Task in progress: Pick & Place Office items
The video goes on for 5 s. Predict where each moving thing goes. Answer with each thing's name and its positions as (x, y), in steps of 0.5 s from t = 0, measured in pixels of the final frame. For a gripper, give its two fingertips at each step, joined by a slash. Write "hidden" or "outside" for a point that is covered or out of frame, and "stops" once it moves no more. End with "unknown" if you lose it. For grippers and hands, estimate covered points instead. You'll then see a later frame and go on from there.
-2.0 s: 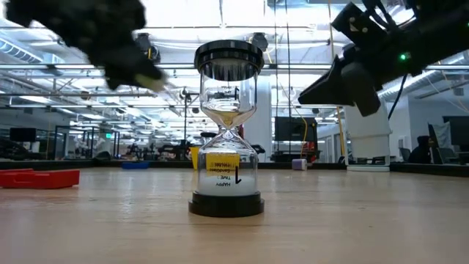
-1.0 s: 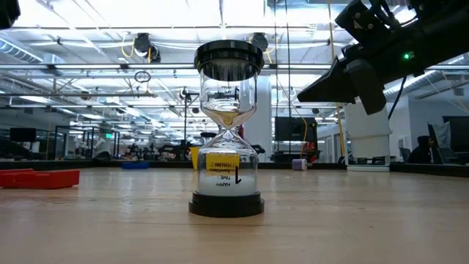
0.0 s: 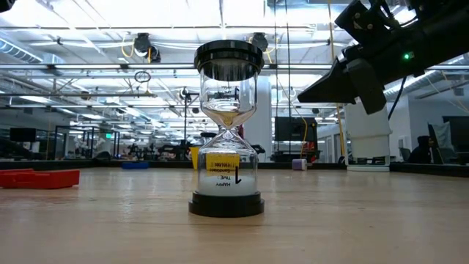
robot's left gripper: outside outside (50, 58)/(39, 52) (116, 89)/(114, 88) (100, 128)/(91, 124) (81, 138)/(49, 127) (77, 138)/(48, 129) (69, 135)/(51, 129) (77, 126)/(41, 114) (58, 174)/(9, 184) (39, 181)/(10, 184)
robot's right gripper: (301, 99)/(301, 99) (301, 99)/(301, 98) (301, 99)/(301, 99) (301, 99)/(301, 99) (302, 99)/(302, 99) (301, 99)/(302, 99) (300, 112)/(301, 112) (313, 108)/(313, 108) stops

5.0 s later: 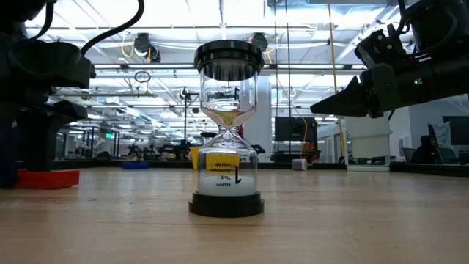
red stapler: (37, 179) (137, 139) (228, 144) (241, 160) (254, 177) (254, 177) (254, 177) (254, 177) (256, 177) (256, 177) (290, 156)
robot's left gripper: (39, 181)/(10, 184) (135, 144)/(123, 145) (224, 149)/(219, 149) (248, 172)/(244, 174) (245, 157)/(237, 160) (225, 74)/(224, 73) (182, 99)/(182, 99) (179, 99)/(178, 98) stops
robot's right gripper: (313, 109)/(313, 109) (313, 109)/(313, 109) (313, 110)/(313, 110) (314, 111)/(314, 111) (314, 112)/(314, 112) (315, 115)/(315, 115) (298, 112)/(298, 113) (276, 123)/(281, 126) (261, 166)/(264, 162) (264, 182)/(265, 179) (291, 170)/(290, 169)

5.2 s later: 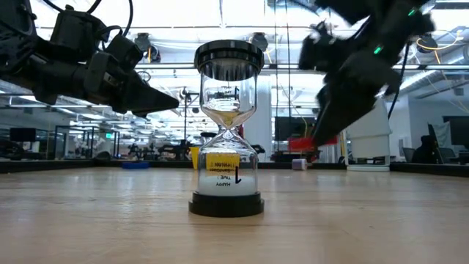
robot's left gripper: (178, 103)/(177, 102) (178, 103)/(177, 102) (178, 103)/(177, 102) (178, 103)/(177, 102) (178, 104)/(177, 103) (178, 104)/(177, 103) (178, 104)/(177, 103) (178, 104)/(177, 103) (178, 104)/(177, 103) (185, 112)/(185, 112) (184, 108)/(183, 107)
robot's right gripper: (313, 145)/(311, 145) (446, 102)/(434, 110) outside outside outside outside outside (420, 99)/(420, 99) (307, 87)/(307, 87) (307, 91)/(308, 91) (308, 114)/(308, 114)

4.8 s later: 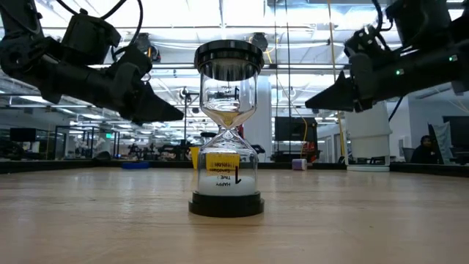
black-capped hourglass: (228, 128) (228, 128) (228, 128) (228, 128) (228, 128) (229, 128) (226, 102) (219, 73) (205, 114) (205, 130) (209, 140)
robot's left gripper: (183, 116)/(183, 115) (187, 101)/(185, 99) (181, 74)/(173, 65) (208, 48)/outside (242, 94)/(218, 54) (266, 104)/(251, 74) (262, 99)/(252, 82) (237, 61)/(237, 54) (211, 104)/(217, 101) (209, 120)/(216, 118) (214, 132)/(222, 130)
robot's right gripper: (308, 102)/(308, 103) (304, 124)/(305, 126) (304, 126)/(304, 127) (304, 125)/(304, 127) (304, 127)/(305, 128) stops

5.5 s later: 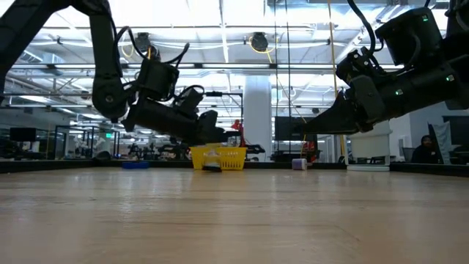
black-capped hourglass: (213, 150) (214, 150) (214, 150) (215, 150) (219, 150) (219, 150) (218, 150) (218, 150) (215, 133) (213, 123) (214, 130)
robot's left gripper: (220, 141)/(228, 140) (212, 135)/(226, 133) (206, 128)/(221, 123) (206, 130)/(220, 126) (213, 134)/(227, 130) (213, 130)/(226, 126) (214, 130)/(229, 126) (217, 139)/(228, 138) (213, 118)/(222, 117) (209, 113)/(219, 112) (210, 125)/(221, 125)

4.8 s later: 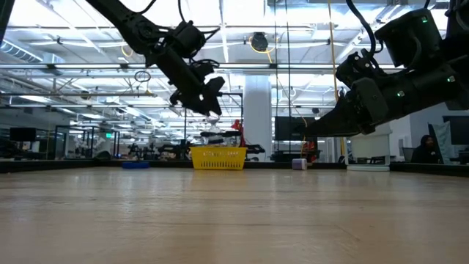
black-capped hourglass: (213, 124) (214, 138) (215, 146) stops
robot's left gripper: (211, 114)/(220, 113) (212, 127)/(222, 127) (215, 137)/(225, 137) (212, 136)/(225, 137) (209, 127)/(219, 127) (213, 105)/(220, 106) (212, 94)/(216, 94) (197, 111)/(197, 111) (171, 110)/(171, 110) (160, 104)/(160, 104) (159, 108)/(159, 107)
robot's right gripper: (307, 133)/(307, 134) (307, 133)/(307, 134) (307, 132)/(307, 134) (307, 132)/(307, 134) (307, 132)/(307, 134) (307, 132)/(307, 134) (307, 134)/(308, 135) (307, 133)/(307, 134) (313, 130)/(313, 130) (313, 124)/(313, 124) (295, 125)/(298, 124)

